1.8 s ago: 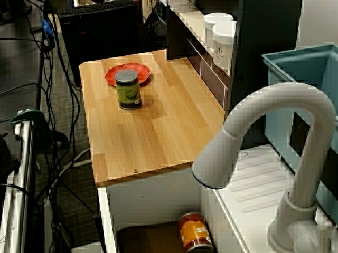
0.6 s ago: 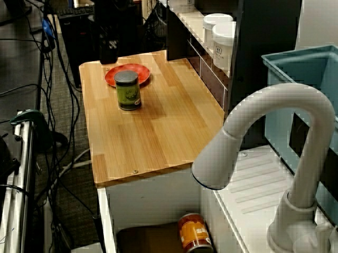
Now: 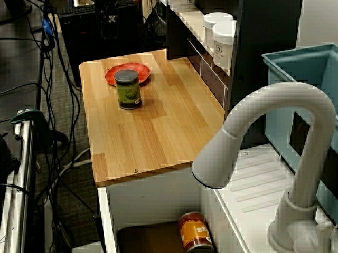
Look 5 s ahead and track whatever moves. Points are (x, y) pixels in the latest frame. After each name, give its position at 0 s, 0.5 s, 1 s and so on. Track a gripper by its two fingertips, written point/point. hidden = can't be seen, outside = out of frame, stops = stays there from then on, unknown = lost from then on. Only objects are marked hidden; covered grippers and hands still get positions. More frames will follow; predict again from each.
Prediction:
black robot gripper: (109, 38)/(107, 27) (113, 40)/(110, 29) (117, 49)/(115, 37) (121, 50)/(119, 39) (123, 54)/(120, 42) (118, 60)/(114, 47) (107, 60)/(105, 48) (112, 64)/(110, 52) (118, 73)/(115, 60) (120, 80)/(116, 67) (123, 81)/(119, 67)

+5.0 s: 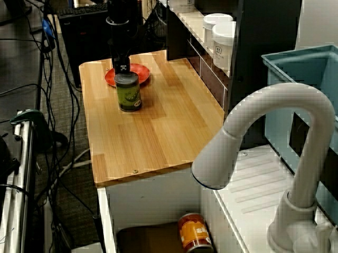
green can: (128, 92) (127, 96) (129, 99) (129, 106) (129, 115) (129, 126) (129, 134) (129, 136) stops
black robot gripper: (123, 81)/(119, 67) (124, 85)/(121, 71) (126, 84)/(123, 71) (124, 92)/(121, 78) (123, 101)/(120, 87) (124, 112)/(119, 97) (119, 112)/(116, 97) (105, 96)/(109, 80) (91, 86)/(107, 70) (93, 100)/(115, 84) (95, 113)/(123, 98)

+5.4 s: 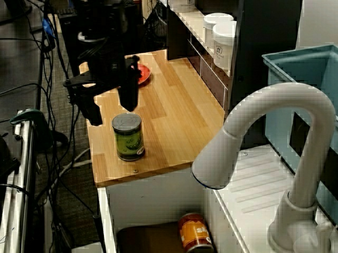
green can: (128, 137) (128, 137) (128, 137) (126, 135) (123, 132) (118, 127) (113, 120) (112, 111) (114, 101) (118, 91) (118, 88)
black robot gripper: (97, 124)/(129, 110) (105, 137)/(137, 123) (112, 150)/(145, 137) (113, 155)/(145, 145) (108, 153)/(139, 148) (102, 145)/(135, 141) (99, 135)/(132, 131) (99, 124)/(130, 120) (103, 110)/(132, 105) (107, 93)/(134, 86) (109, 77)/(131, 69)

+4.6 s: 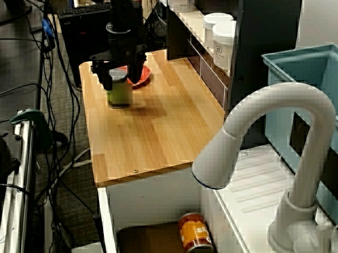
green can: (118, 89) (118, 88) (117, 88) (117, 88) (117, 88) (117, 88) (117, 91) (118, 97) (118, 106) (119, 119) (121, 129)
black robot gripper: (108, 89)/(135, 83) (110, 74)/(131, 66) (112, 59)/(127, 49) (108, 57)/(114, 45) (105, 59)/(107, 47) (107, 69)/(106, 57) (110, 79)/(106, 67) (111, 86)/(106, 73) (109, 91)/(103, 78) (109, 105)/(101, 91) (109, 113)/(98, 98)

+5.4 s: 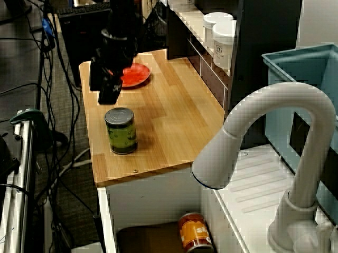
black robot gripper: (107, 104)/(97, 90) (96, 96)/(100, 81) (89, 93)/(103, 76) (89, 97)/(107, 78) (86, 98)/(106, 78) (88, 95)/(105, 75) (93, 114)/(114, 93) (102, 131)/(124, 109) (105, 142)/(131, 121) (104, 147)/(133, 128) (106, 152)/(139, 137)

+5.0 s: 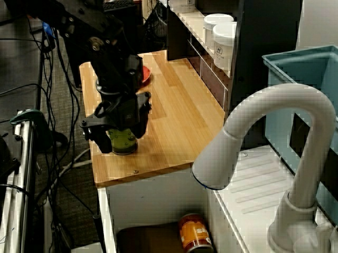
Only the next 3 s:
green can: (121, 131) (121, 130) (119, 126) (117, 122) (115, 118) (106, 107) (102, 96)
black robot gripper: (106, 152)/(139, 137) (114, 151)/(147, 139) (111, 142)/(143, 131) (108, 133)/(139, 122) (105, 123)/(135, 114) (96, 111)/(125, 102) (93, 97)/(120, 89)

